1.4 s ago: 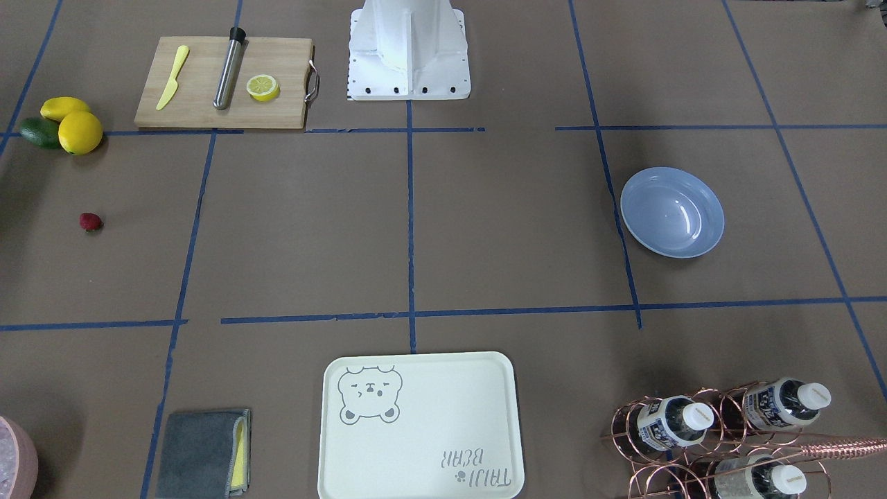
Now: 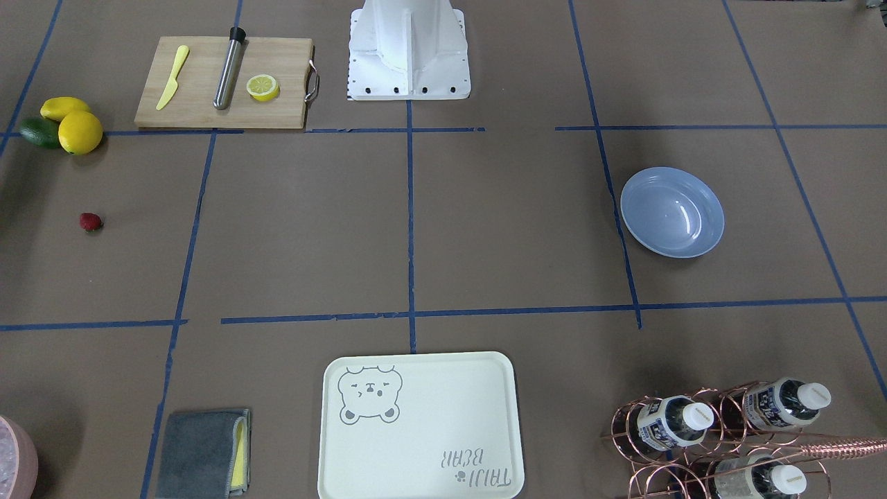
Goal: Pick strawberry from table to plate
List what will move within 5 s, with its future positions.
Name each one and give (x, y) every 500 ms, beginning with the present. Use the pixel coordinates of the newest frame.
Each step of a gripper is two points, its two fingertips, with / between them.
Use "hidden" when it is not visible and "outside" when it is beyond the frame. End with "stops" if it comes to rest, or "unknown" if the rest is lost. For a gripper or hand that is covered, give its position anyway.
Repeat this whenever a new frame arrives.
blue plate: (672, 212) (672, 212) (672, 212) (672, 212) (672, 212) (672, 212) (671, 212) (614, 215) (535, 219) (474, 220) (440, 217)
robot's left gripper: outside outside (862, 218)/(810, 190) (767, 210)/(727, 198) (723, 210)/(699, 205) (725, 210)/(701, 206) (717, 214)/(703, 212) (687, 202)/(685, 202) (617, 217)/(615, 217) (512, 230)/(509, 229) (476, 225)/(473, 225)

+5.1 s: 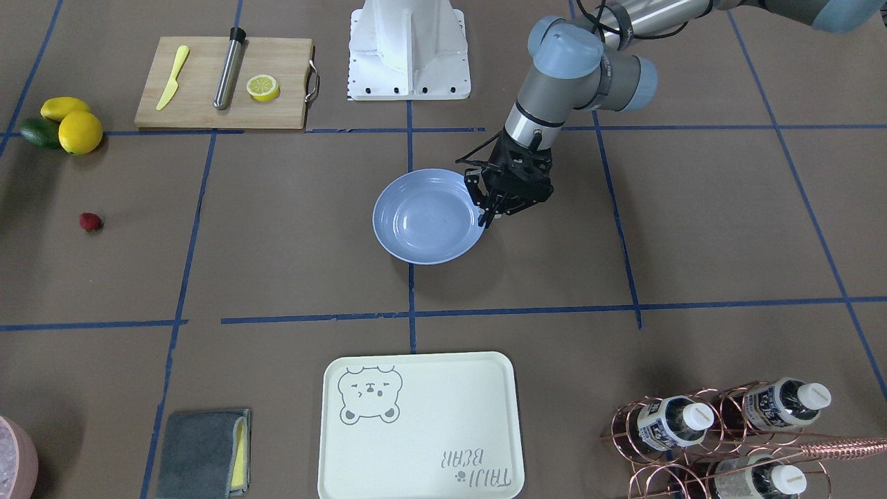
robot's left gripper: (470, 225)/(468, 225) (468, 227)/(466, 227) (466, 228)/(464, 227) (464, 226)/(460, 225) (495, 232)/(456, 218) (646, 267)/(588, 245) outside/(821, 234) outside outside stops
robot's right gripper: outside outside outside outside outside outside outside outside outside (73, 235)/(19, 249) (109, 219)/(58, 230)

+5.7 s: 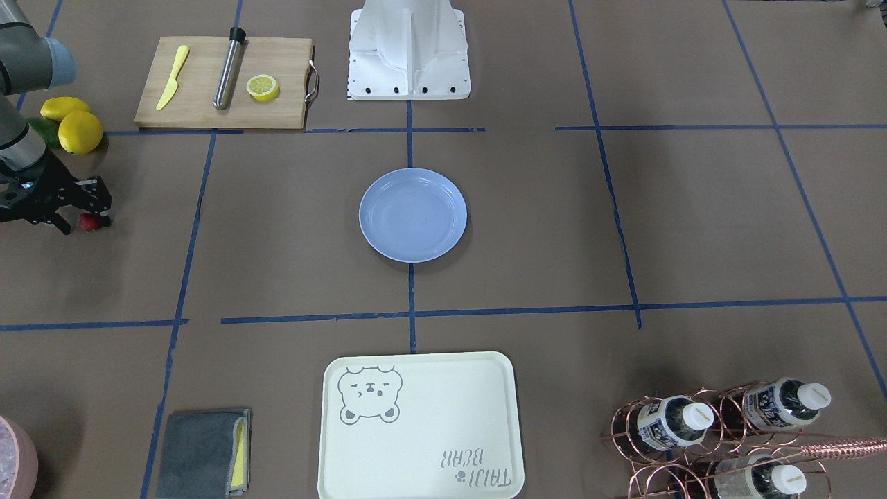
red strawberry: (90, 222) (130, 221) (170, 219) (312, 210) (400, 207) (413, 210) (412, 215) stops
robot's right gripper: (108, 223)/(66, 231) (105, 226)/(86, 230) (187, 226)/(169, 229) (348, 217)/(330, 217) (422, 215)/(405, 214) (421, 222)/(405, 220) (426, 223)/(396, 221) (418, 231)/(367, 229) (258, 264)/(196, 272) outside outside

